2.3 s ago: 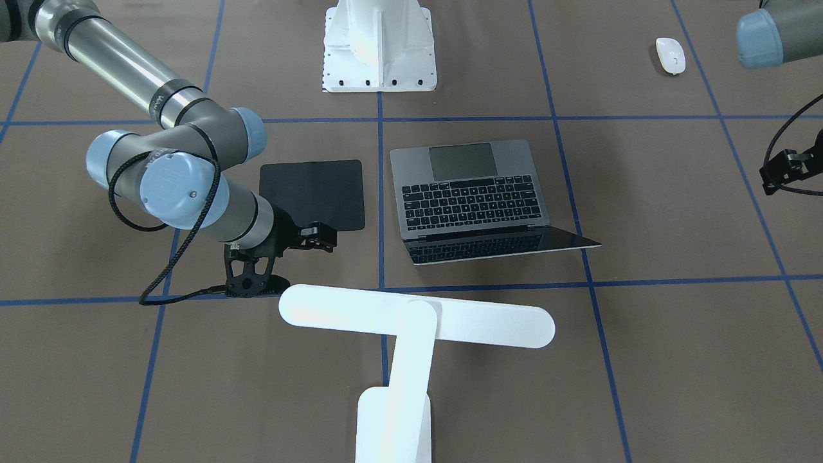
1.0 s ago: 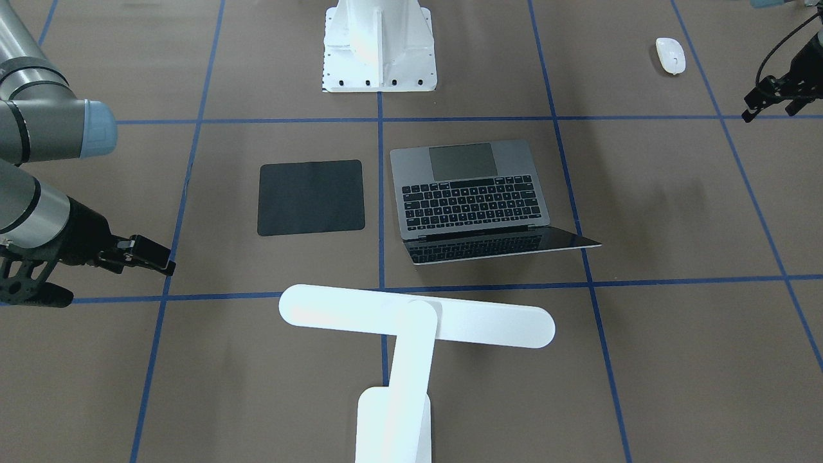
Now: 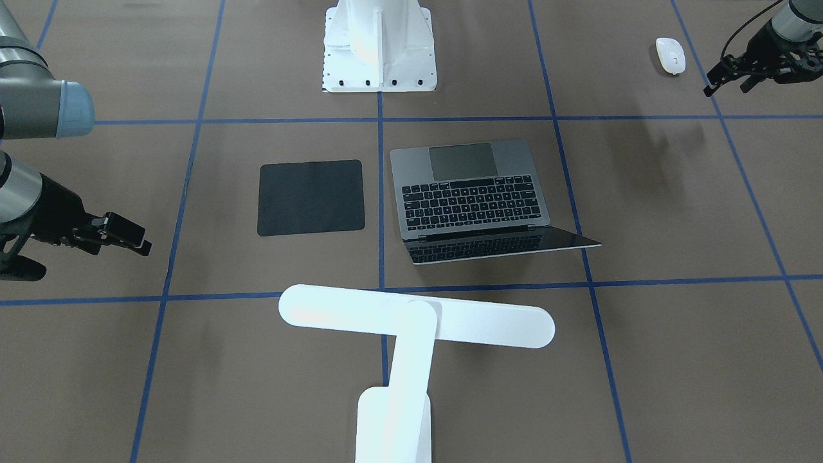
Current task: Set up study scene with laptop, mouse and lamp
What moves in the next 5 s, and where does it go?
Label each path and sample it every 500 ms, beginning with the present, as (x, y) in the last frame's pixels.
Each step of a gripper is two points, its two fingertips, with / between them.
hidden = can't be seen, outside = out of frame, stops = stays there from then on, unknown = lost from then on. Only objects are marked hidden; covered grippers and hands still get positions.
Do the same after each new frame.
robot's left gripper: (741, 90)/(707, 94) (715, 87)/(682, 92) (704, 77)/(670, 80) (711, 63)/(676, 65) (703, 57)/(668, 58) (694, 52)/(660, 52) (687, 50)/(653, 49) stops

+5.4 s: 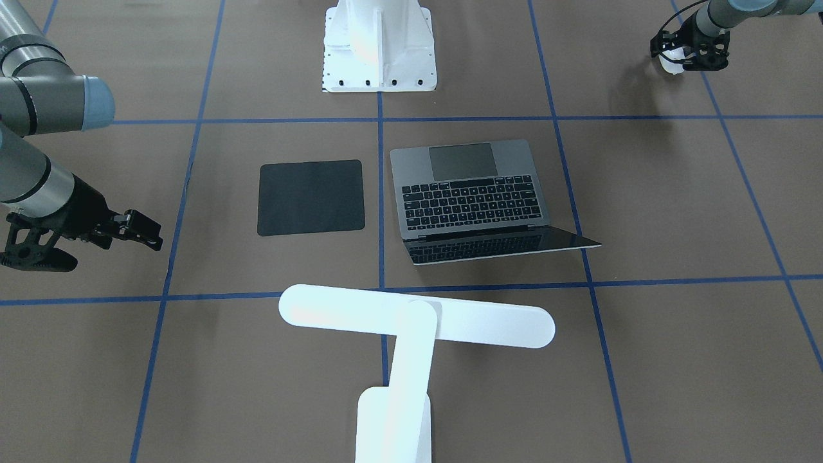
white computer mouse: (670, 55) (669, 55) (666, 54) (630, 48) (593, 43) (557, 38) (504, 49) (449, 67) (397, 99) (345, 132) (332, 153)
robot's left gripper: (683, 53)/(653, 53) (680, 54)/(657, 54) (674, 52)/(652, 52) (643, 41)/(622, 40) (607, 22)/(587, 21) (563, 35)/(543, 34) (514, 50)/(493, 50) (454, 58)/(429, 60) (394, 90)/(368, 92) (354, 127)/(326, 130) (333, 159)/(305, 163)
robot's right gripper: (159, 246)/(112, 245) (159, 245)/(113, 245) (158, 240)/(111, 240) (159, 239)/(112, 239) (159, 238)/(113, 238) (159, 238)/(113, 238) (159, 238)/(112, 237) (154, 236)/(108, 235) (122, 232)/(76, 230) (70, 225)/(23, 222) (41, 221)/outside

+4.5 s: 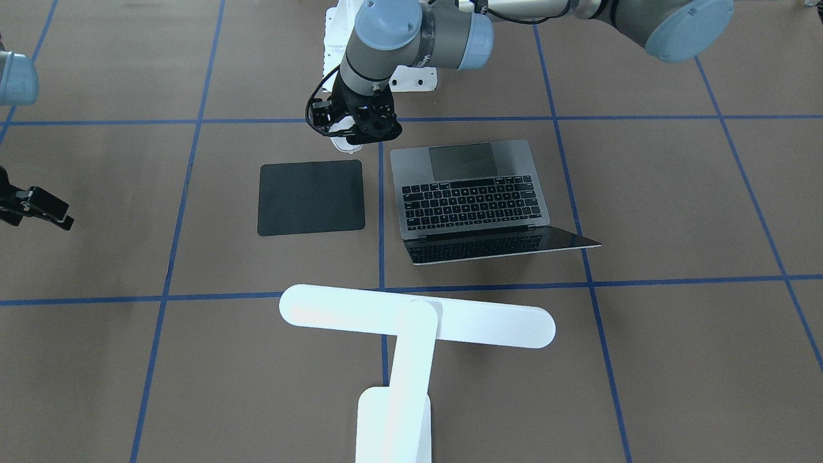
white computer mouse: (343, 132) (332, 153) (321, 174) (316, 186) (320, 189) (323, 191) stops
robot's left gripper: (354, 127)/(326, 131) (333, 160)/(304, 163) (332, 177)/(303, 177) (325, 184)/(296, 184) (331, 188)/(302, 188) (338, 189)/(310, 189) (342, 188)/(309, 189) (345, 185)/(305, 186) (384, 174)/(339, 176) (475, 162)/(429, 161) (574, 141)/(527, 139)
robot's right gripper: (69, 225)/(22, 221) (41, 221)/outside (39, 220)/outside (38, 220)/outside (39, 220)/outside (39, 220)/outside (39, 219)/outside (36, 219)/outside (2, 211)/outside outside outside

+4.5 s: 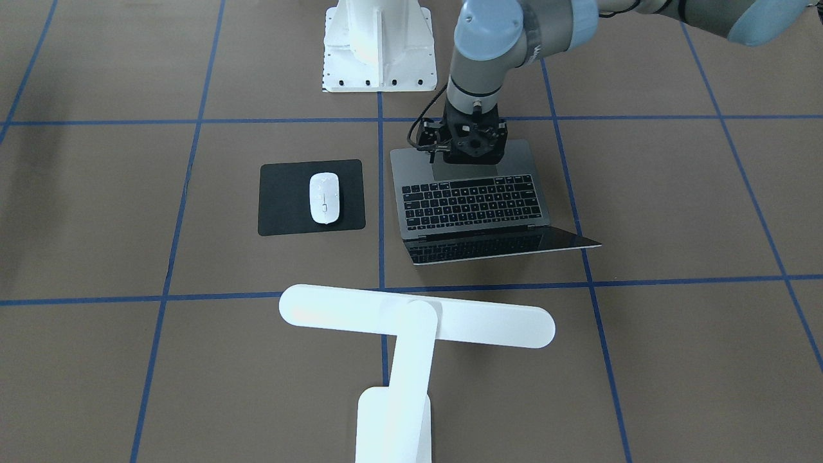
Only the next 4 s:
robot's left gripper: (477, 161)/(431, 160) (577, 141)/(529, 139) (711, 160)/(657, 154) outside/(814, 172) outside outside outside stops

